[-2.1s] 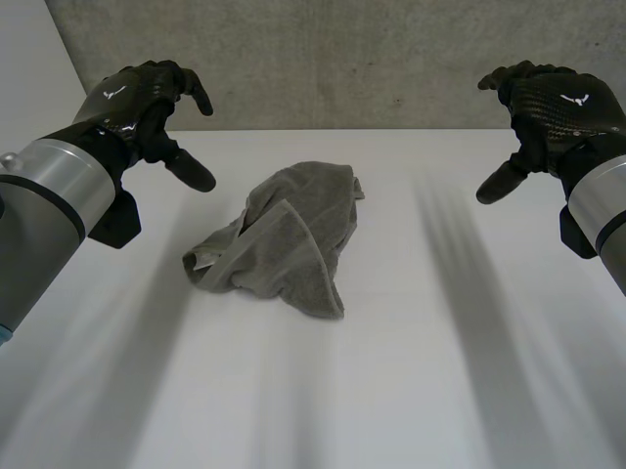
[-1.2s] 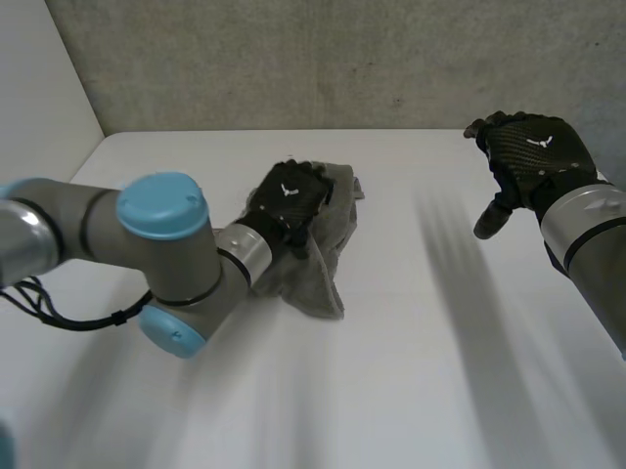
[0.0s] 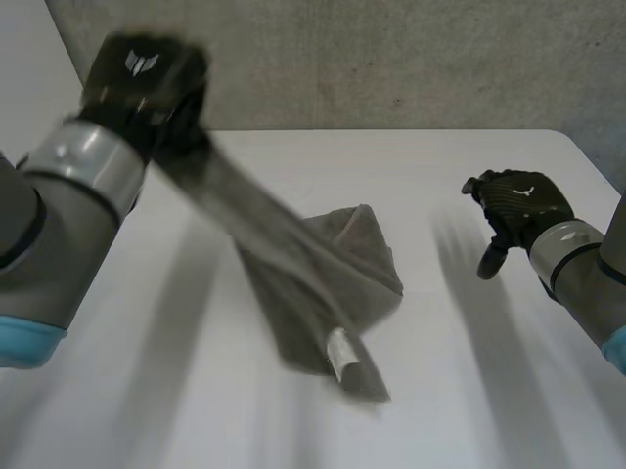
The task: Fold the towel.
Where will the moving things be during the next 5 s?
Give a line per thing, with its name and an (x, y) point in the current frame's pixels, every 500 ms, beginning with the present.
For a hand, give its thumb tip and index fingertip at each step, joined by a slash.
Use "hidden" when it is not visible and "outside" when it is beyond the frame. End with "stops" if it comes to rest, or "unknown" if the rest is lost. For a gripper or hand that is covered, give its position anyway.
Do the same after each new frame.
gray towel: (298, 270) (291, 280) (291, 280) (309, 263) (328, 245) (328, 277) (328, 277) (337, 241) (347, 206) (309, 208) (288, 216)
left hand: (186, 143)/(199, 110) (161, 227)/(171, 199) (168, 255)/(175, 228) (176, 227)/(180, 207) (184, 199)/(184, 187) (162, 256)/(167, 242) (156, 259)/(160, 245) (150, 218)/(155, 204) (143, 177)/(149, 163) (104, 173)/(112, 158) (83, 166)/(93, 151)
right hand: (485, 274)/(466, 190) (430, 307)/(400, 233) (390, 282)/(371, 237) (395, 260)/(371, 220) (399, 237)/(371, 202) (429, 296)/(388, 227) (504, 343)/(475, 280) (502, 232)/(484, 189) (500, 121)/(492, 98) (481, 151)/(466, 129) (471, 167)/(451, 144)

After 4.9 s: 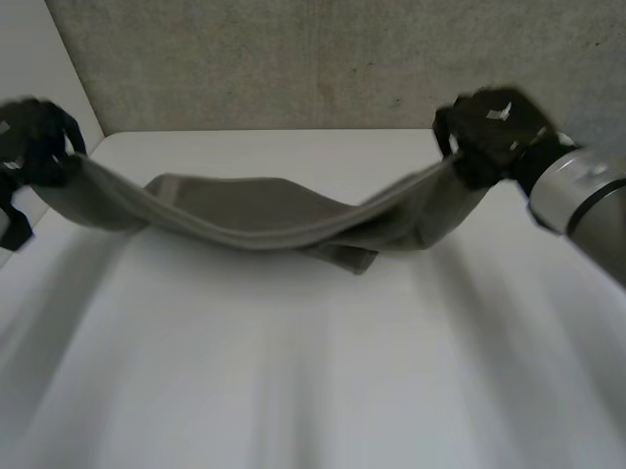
gray towel: (279, 210) (327, 238) (313, 39) (309, 183) (344, 207) (356, 249) (357, 250) (356, 247) (356, 247) (367, 246) (356, 249)
left hand: (72, 169)/(82, 153) (125, 155)/(135, 141) outside (185, 215)/(196, 193) (127, 202)/(137, 189) (170, 217)/(181, 202) (194, 216)/(207, 187) (183, 203)/(197, 145) (169, 248)/(182, 183) (167, 263)/(178, 197) (168, 265)/(177, 199)
right hand: (466, 175)/(446, 153) (491, 134)/(470, 108) outside (440, 223)/(411, 188) (574, 191)/(552, 168) (551, 236)/(530, 212) (522, 228)/(508, 197) (536, 181)/(526, 104) (517, 261)/(498, 199) (536, 284)/(517, 244) (434, 272)/(413, 238)

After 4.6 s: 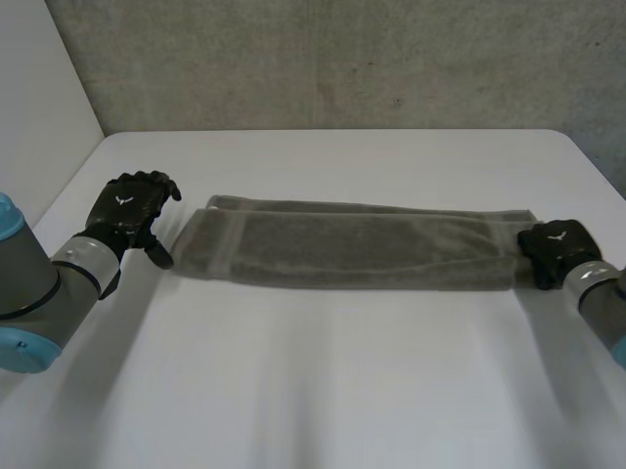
gray towel: (370, 245) (352, 250) (335, 254) (335, 255) (335, 255) (332, 255) (327, 255) (322, 254) (313, 254) stops
left hand: (167, 264)/(178, 197) (168, 265)/(177, 199) (169, 267)/(176, 200) (226, 281)/(243, 211) (302, 281)/(324, 208) (301, 268)/(311, 198) (281, 268)/(288, 197) (266, 258)/(267, 195) (216, 254)/(211, 196) (204, 284)/(210, 231) (202, 310)/(216, 265)
right hand: (543, 283)/(524, 248) (407, 269)/(385, 235) (272, 255)/(246, 223) (399, 256)/(374, 178) (427, 305)/(403, 243) (411, 308)/(385, 262) (410, 311)/(385, 264) (411, 315)/(385, 269) stops

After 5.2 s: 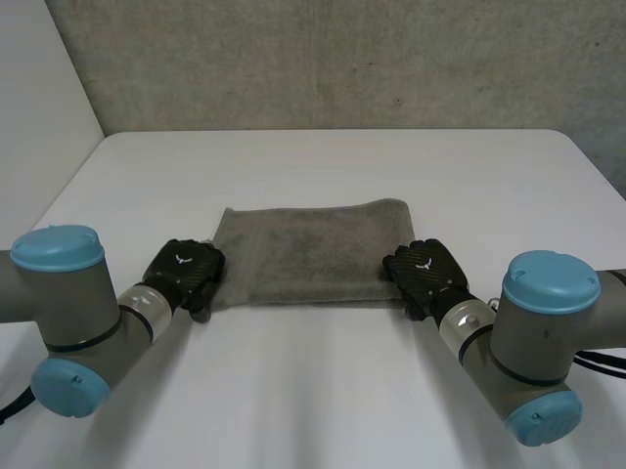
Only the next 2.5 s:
gray towel: (313, 255) (313, 254) (333, 244) (342, 241) (329, 251) (333, 251)
left hand: (202, 317)/(218, 275) (202, 299)/(216, 271) (286, 210)/(302, 178) (314, 189)/(329, 155) (240, 263)/(249, 235) (252, 235)/(261, 199)
right hand: (415, 315)/(387, 268) (415, 317)/(387, 269) (446, 299)/(425, 235) (468, 287)/(451, 206) (445, 301)/(421, 222) (432, 311)/(403, 232)

